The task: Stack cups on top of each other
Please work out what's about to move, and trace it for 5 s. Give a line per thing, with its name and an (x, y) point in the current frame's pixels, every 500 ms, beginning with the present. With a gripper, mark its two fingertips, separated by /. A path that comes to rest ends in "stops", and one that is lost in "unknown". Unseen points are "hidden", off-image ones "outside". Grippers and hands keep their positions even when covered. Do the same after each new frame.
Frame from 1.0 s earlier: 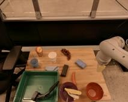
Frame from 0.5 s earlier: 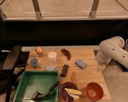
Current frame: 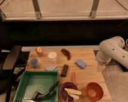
robot's right gripper: (98, 73)/(95, 61) (98, 73)/(95, 61) (97, 72)/(94, 60) (87, 68)/(81, 57) (78, 65)/(71, 55) (66, 64)/(58, 56) (54, 67)/(45, 58) (53, 67)/(45, 58) (49, 63)/(40, 56) (44, 61)/(34, 56) (42, 63)/(33, 58)

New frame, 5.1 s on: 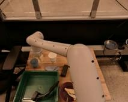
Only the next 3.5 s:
blue cup: (34, 63) (34, 63) (35, 63) (34, 62) (36, 55) (41, 50) (47, 48) (51, 47)
robot's right gripper: (42, 63)/(33, 59) (42, 66)/(33, 61) (41, 68)/(33, 64) (38, 66)/(36, 65) (38, 59)/(38, 59) (47, 51)/(46, 50) (54, 51)/(52, 47) (54, 55)/(50, 49)

